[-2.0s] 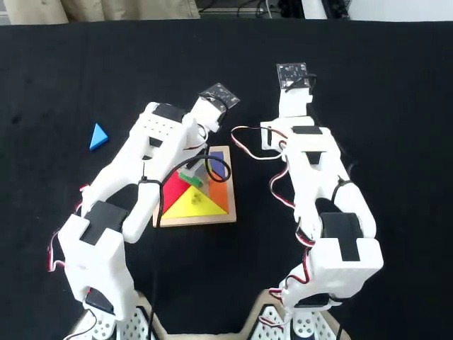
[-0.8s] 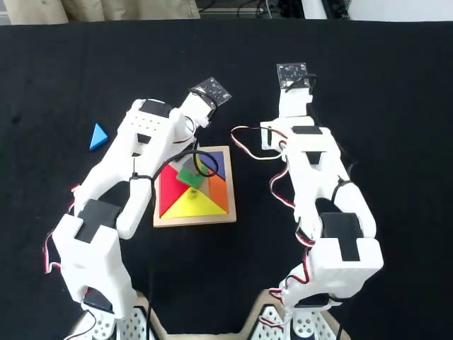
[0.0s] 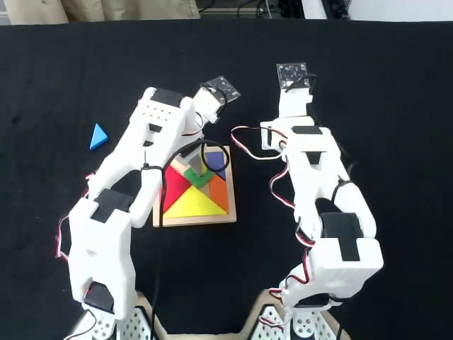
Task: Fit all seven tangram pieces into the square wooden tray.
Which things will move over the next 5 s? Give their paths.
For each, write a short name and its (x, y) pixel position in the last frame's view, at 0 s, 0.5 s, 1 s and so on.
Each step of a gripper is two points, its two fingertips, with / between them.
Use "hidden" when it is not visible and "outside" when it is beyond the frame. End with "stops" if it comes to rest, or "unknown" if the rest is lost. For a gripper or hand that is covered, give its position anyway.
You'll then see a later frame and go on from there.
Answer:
green square piece: (198, 174) (190, 170) stops
left gripper: (190, 164)/(202, 176) (182, 163)/(207, 178) (168, 156)/(186, 166) (173, 159)/(189, 169) (161, 130)/(179, 134) (85, 110)/(108, 111) (86, 132)/(115, 132) (87, 134)/(115, 134) (89, 138)/(114, 139) stops

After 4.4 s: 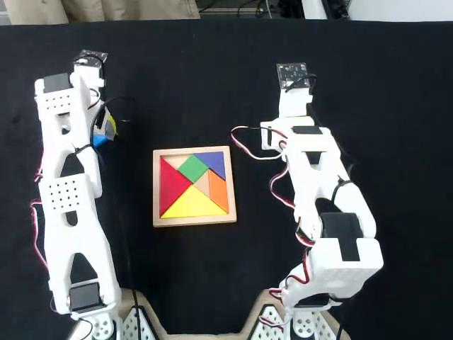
small light blue triangle: (98, 137) (98, 137) (98, 137) (98, 137) hidden hidden hidden hidden (180, 162) (176, 161) (176, 159)
left gripper: (91, 139)/(113, 140) (92, 139)/(112, 141) (92, 139)/(111, 142) (93, 140)/(110, 142) (127, 133)/(139, 138) (161, 126)/(168, 133) (163, 151)/(168, 159) (171, 156)/(176, 166) (174, 158)/(178, 173) (170, 156)/(173, 172) (173, 154)/(177, 168)
right gripper: (292, 136)/(299, 136) (292, 136)/(299, 136) (292, 136)/(299, 136) (292, 136)/(299, 136) (293, 131)/(300, 131) (294, 126)/(302, 126) (304, 124)/(311, 124) stops

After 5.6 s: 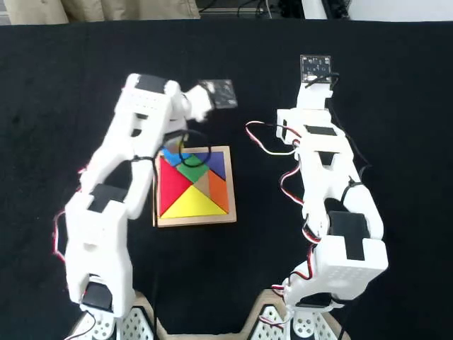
left gripper: (168, 145)/(175, 153) (154, 147)/(161, 157) (154, 130)/(163, 135) (95, 121)/(114, 118) (35, 112)/(65, 100) (0, 118)/(33, 99) (0, 203)/(26, 186) outside outside outside (85, 140)/(116, 133)
right gripper: (304, 124)/(311, 124) (304, 124)/(311, 124) (304, 124)/(311, 124) (324, 90)/(332, 90) (344, 56)/(353, 56) (382, 67)/(393, 68) (413, 198)/(427, 198) outside outside outside (339, 132)/(346, 132)

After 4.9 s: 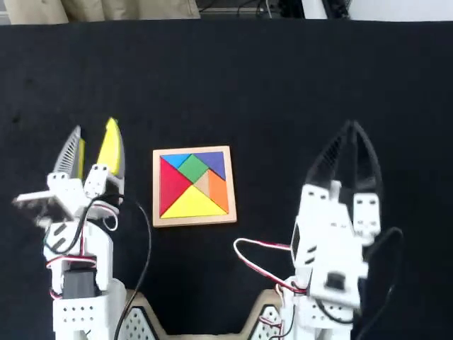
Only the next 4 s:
left gripper: (79, 126)/(112, 118) (111, 194)/(132, 191) (124, 221)/(139, 221) stops
right gripper: (348, 122)/(355, 122) (304, 174)/(311, 174) (287, 199)/(294, 199) (289, 207)/(296, 207) (291, 215)/(298, 215) stops

